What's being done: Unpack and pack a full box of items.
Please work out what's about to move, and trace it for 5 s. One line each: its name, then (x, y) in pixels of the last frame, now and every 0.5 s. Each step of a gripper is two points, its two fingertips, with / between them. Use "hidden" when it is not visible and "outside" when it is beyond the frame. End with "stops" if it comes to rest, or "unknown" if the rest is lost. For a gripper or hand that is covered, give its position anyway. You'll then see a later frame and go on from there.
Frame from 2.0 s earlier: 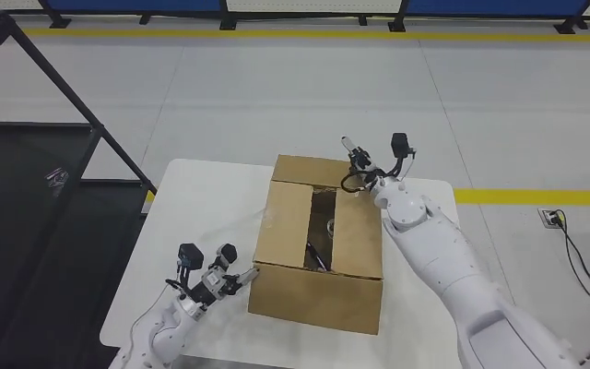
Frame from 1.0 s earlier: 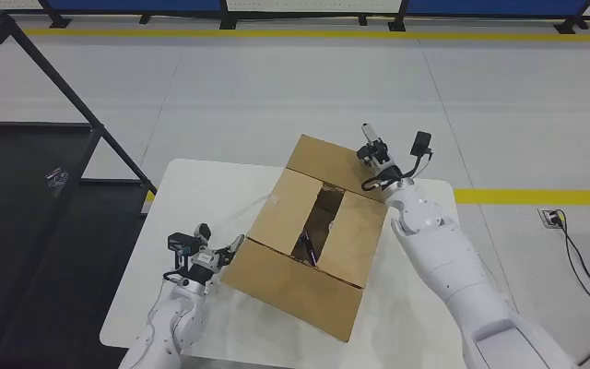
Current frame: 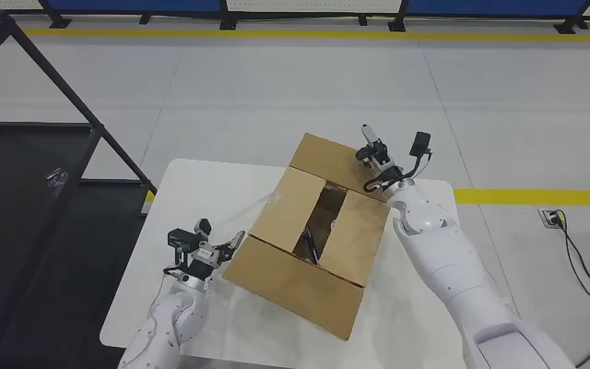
cardboard box: (316, 233) (320, 234) (325, 235) stops
dark pen: (312, 245) (313, 245) (324, 245) (318, 244) stops
robot's left gripper: (201, 219)/(244, 232) (217, 214)/(260, 229) (230, 222)/(269, 246) (221, 228)/(262, 251) (205, 226)/(248, 245) (191, 215)/(237, 229) (161, 215)/(211, 220) (148, 222)/(198, 225) (132, 227)/(184, 226) (111, 226)/(166, 218) (136, 216)/(175, 212)
robot's right gripper: (366, 125)/(363, 150) (370, 128)/(367, 153) (386, 123)/(370, 146) (386, 124)/(369, 147) (386, 124)/(370, 148) (386, 125)/(371, 150) (383, 124)/(368, 149) (381, 123)/(366, 149) (376, 121)/(363, 148) (373, 121)/(358, 148) (345, 136)/(336, 166)

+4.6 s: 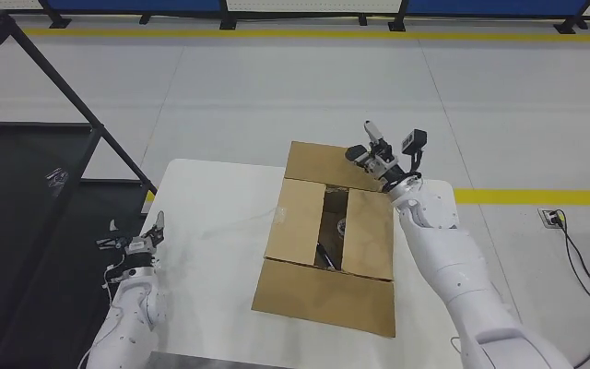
robot's left gripper: (110, 223)/(164, 212) (138, 216)/(177, 213) (165, 215)/(196, 221) (190, 220)/(212, 235) (204, 223)/(229, 246) (217, 228)/(243, 257) (198, 230)/(227, 246) (207, 241)/(230, 251) (225, 241)/(242, 239) (227, 230)/(242, 217) (224, 225)/(238, 207)
robot's right gripper: (370, 121)/(350, 150) (346, 136)/(336, 166) (326, 190)/(333, 213) (304, 193)/(319, 217) (306, 166)/(307, 196) (273, 156)/(279, 183) stops

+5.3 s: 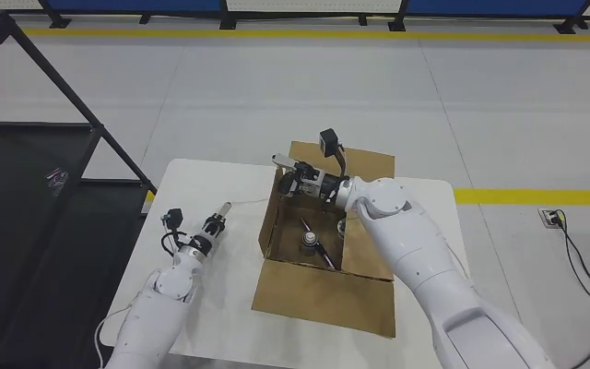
robot's left gripper: (215, 222)/(229, 203) (226, 232)/(240, 218) (233, 229)/(242, 215) (224, 231)/(220, 217) (236, 234)/(230, 212) (233, 224)/(223, 195) (216, 220)/(200, 190) (196, 224)/(177, 197) (190, 225)/(169, 200) (191, 225)/(170, 202) (187, 220)/(165, 213)
robot's right gripper: (275, 156)/(281, 183) (275, 155)/(281, 183) (273, 157)/(280, 184) (272, 159)/(279, 186) (274, 159)/(281, 186) (275, 159)/(282, 186) (276, 159)/(282, 186) (272, 161)/(280, 188) (253, 166)/(267, 190) (243, 168)/(263, 190) (235, 183)/(262, 201)

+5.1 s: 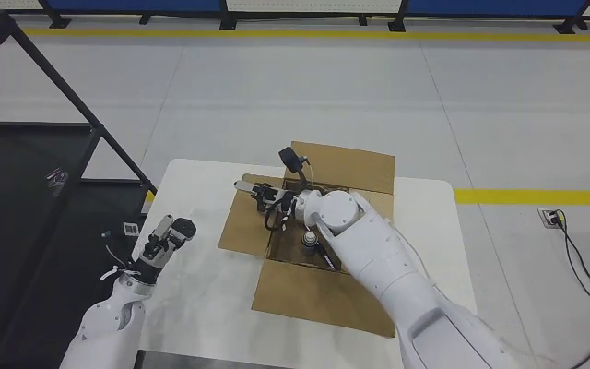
robot's left gripper: (190, 222)/(167, 217) (210, 230)/(187, 231) (217, 233)/(192, 242) (286, 234)/(289, 233) (292, 232)/(300, 229) (321, 246)/(340, 234) (337, 245)/(365, 233) (357, 233)/(385, 224) (386, 221)/(417, 214) (405, 237)/(443, 230) (402, 244)/(445, 236)
robot's right gripper: (235, 182)/(262, 201) (240, 173)/(262, 192) (274, 155)/(279, 169) (362, 167)/(349, 170) (374, 175)/(362, 179) (414, 182)/(388, 178) (476, 202)/(441, 193) (479, 204)/(442, 195) (535, 212)/(487, 197) (577, 235)/(523, 219) (568, 231)/(516, 216)

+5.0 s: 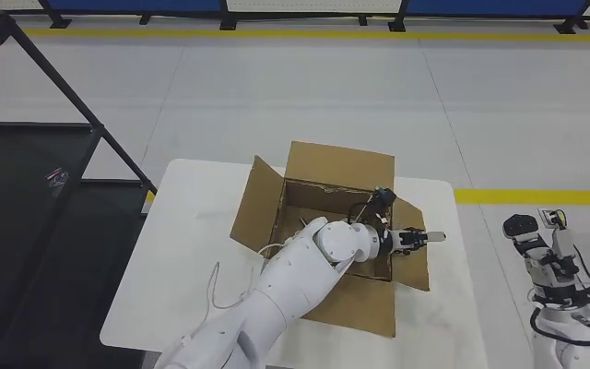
cardboard box: (328, 235) (328, 235) (328, 235) (328, 235) (327, 235) (324, 234) (324, 234) (321, 233) (318, 232) stops
small bottle with white cap: hidden hidden (309, 243) (309, 243) (309, 243) (304, 243) (304, 243) (301, 243) (297, 243) stops
dark pen: (318, 244) (318, 244) (318, 244) (318, 244) (318, 244) (314, 244) (314, 244) (310, 244) (306, 243) stops
round jar with patterned lid: hidden hidden (347, 229) (347, 229) (347, 229) (343, 229) (343, 229) (339, 228) (334, 227) (331, 226) hidden
robot's left gripper: (402, 244)/(445, 236) (407, 211)/(443, 201) (368, 174)/(383, 167) (315, 207)/(315, 209) (316, 214)/(310, 217) (316, 214)/(310, 217) (316, 214)/(310, 217) (316, 214)/(310, 217) (304, 208)/(296, 211) (237, 203)/(216, 204) (234, 202)/(211, 194)
robot's right gripper: (568, 231)/(516, 216) (539, 220)/(494, 211) (451, 206)/(434, 210) (424, 204)/(419, 219) (396, 205)/(399, 224) (393, 200)/(397, 218) (394, 197)/(403, 219) (379, 193)/(389, 213) (379, 178)/(383, 189) (327, 207)/(345, 197) (290, 238)/(324, 212)

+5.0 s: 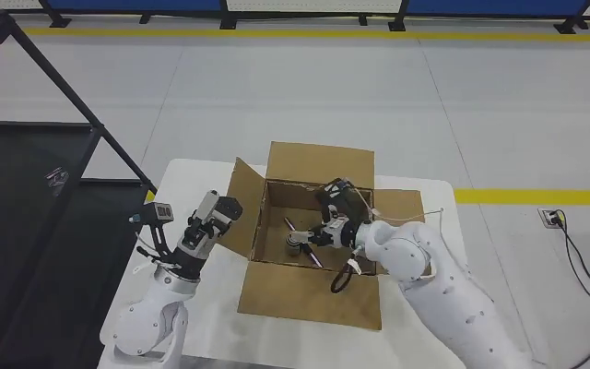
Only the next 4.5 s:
small bottle with white cap: (294, 243) (306, 229) (317, 216) (329, 202) (385, 220) (441, 237) hidden hidden (441, 236) (441, 236)
robot's left gripper: (234, 202)/(211, 194) (216, 208)/(184, 193) stops
robot's right gripper: (290, 238)/(324, 212) (277, 254)/(311, 220) (285, 241)/(294, 232) (327, 197)/(340, 192) (444, 202)/(459, 206) (438, 228)/(452, 232) (435, 212)/(485, 230) (336, 211)/(385, 199) (305, 235)/(347, 221) (310, 228)/(338, 221)

